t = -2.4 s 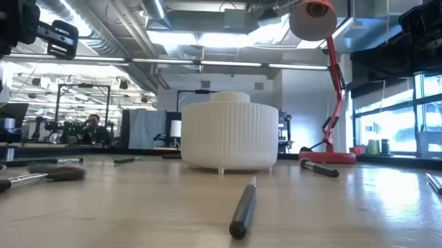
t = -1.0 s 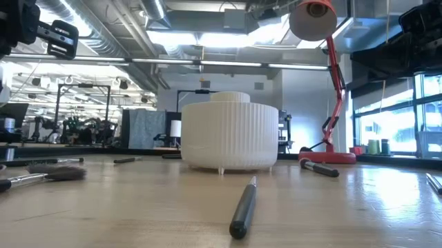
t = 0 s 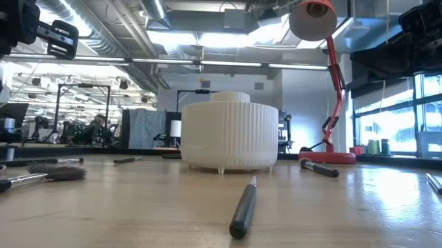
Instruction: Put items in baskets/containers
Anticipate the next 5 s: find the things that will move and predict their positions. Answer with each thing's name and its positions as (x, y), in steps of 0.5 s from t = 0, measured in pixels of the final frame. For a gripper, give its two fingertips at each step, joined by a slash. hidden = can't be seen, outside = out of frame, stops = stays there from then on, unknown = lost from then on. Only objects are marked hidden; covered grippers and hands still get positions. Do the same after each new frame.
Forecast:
robot's left gripper: outside (70, 15)/(68, 14) (106, 27)/(105, 27) outside (128, 53)/(128, 52) (168, 100)/(171, 100) (190, 125)/(194, 126) (195, 145)/(201, 147) (192, 157)/(198, 158) (196, 137)/(201, 138) (196, 151)/(200, 153)
robot's right gripper: (352, 59)/(352, 59) (358, 52)/(357, 54) (346, 55)/(345, 57) (337, 98)/(338, 100) (323, 98)/(324, 99) (312, 85)/(314, 89) (318, 116)/(322, 119) (320, 120)/(323, 123) stops

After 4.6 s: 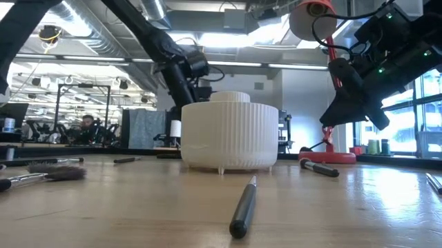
thick black powder brush: (178, 156) (178, 156) (178, 156) (178, 156) (177, 156) (177, 156) (177, 156) hidden (224, 97) (237, 60) (240, 68)
robot's left gripper: (199, 135)/(204, 136) (193, 153)/(197, 155) (192, 156)/(195, 158) (191, 155)/(193, 156) (203, 117)/(205, 117) (198, 153)/(203, 153) (199, 155)/(203, 156) (201, 150)/(202, 150) (243, 81)/(243, 81) (249, 33)/(250, 32) (253, 48)/(254, 47)

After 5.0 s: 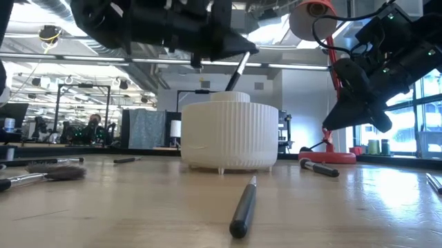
thick black powder brush: (240, 68) (241, 87) (242, 101) stops
small black makeup brush: (323, 163) (323, 163) (323, 163) (323, 163) (323, 163) (303, 138) (270, 95) (237, 53) (232, 75) (227, 96) (224, 109)
robot's left gripper: (253, 48)/(254, 47) (253, 54)/(255, 52) (236, 47)/(244, 43) (221, 50)/(227, 48) (219, 52)/(225, 51) (193, 58)/(199, 59) (166, 90)/(171, 92) (162, 99)/(168, 100) (159, 104)/(165, 104) (157, 123)/(163, 123) (146, 161)/(155, 159)
robot's right gripper: (323, 124)/(326, 128) (321, 120)/(325, 124) (326, 124)/(330, 127) (317, 148)/(324, 150) (315, 168)/(325, 169) (320, 167)/(322, 167) (281, 93)/(281, 93) (236, 26)/(236, 27) (222, 39)/(223, 41) (241, 36)/(251, 42) (290, 18)/(302, 20)

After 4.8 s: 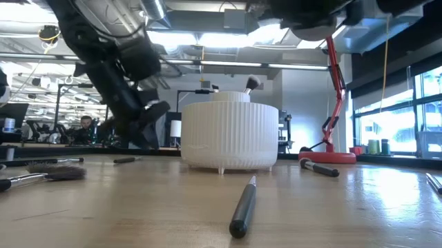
slim black makeup brush: (128, 160) (128, 160) (126, 161) (126, 161) (116, 159) (123, 150) (163, 109) (214, 68) (236, 66) (236, 70) hidden
robot's left gripper: (149, 153)/(157, 151) (161, 145)/(169, 143) (155, 128)/(162, 127) (131, 144)/(140, 145) (124, 162)/(130, 163) (128, 161)/(130, 161) (179, 94)/(180, 94) (226, 39)/(227, 38) (243, 32)/(244, 30) (243, 53)/(245, 50) (237, 53)/(242, 45)
robot's right gripper: (284, 27)/(295, 29) (289, 21)/(301, 22) (252, 47)/(259, 53) (278, 78)/(286, 85) (281, 83)/(289, 88) (281, 83)/(289, 88) (284, 82)/(292, 86) (285, 82)/(294, 85) (287, 83)/(295, 86) (284, 83)/(292, 87) (284, 86)/(291, 90)

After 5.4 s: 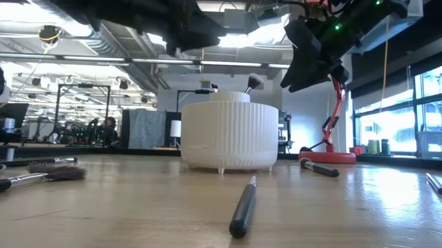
thick black powder brush: (319, 167) (319, 167) (319, 167) (319, 167) (320, 168) (321, 168) (290, 106) (244, 48) (230, 91) (224, 103) (223, 103)
robot's left gripper: (220, 40)/(225, 32) (167, 65)/(171, 61) (128, 118)/(135, 117) stops
robot's right gripper: (281, 85)/(289, 90) (308, 123)/(317, 126) (322, 156)/(333, 160) (316, 160)/(329, 164) (294, 156)/(306, 160) (305, 167)/(309, 168) (281, 91)/(282, 91) (246, 31)/(246, 31) (227, 42)/(230, 43) (258, 14)/(268, 18) (326, 72)/(330, 76)

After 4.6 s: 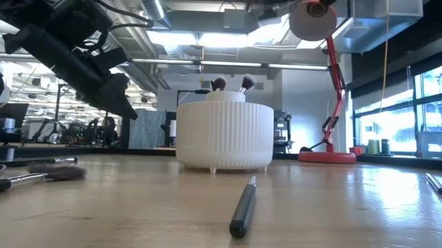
thin black makeup brush: (434, 183) (434, 183) (434, 183) (434, 183) (396, 178) (365, 147) (359, 158) (361, 166) stops
robot's right gripper: (257, 1)/(265, 5) (364, 78)/(365, 81) (420, 136)/(404, 135) outside/(424, 173) outside/(437, 182) (397, 114)/(397, 114) (307, 69)/(307, 69) (342, 114)/(338, 114) (362, 172)/(350, 169) (347, 150)/(337, 149) (335, 164)/(329, 164)

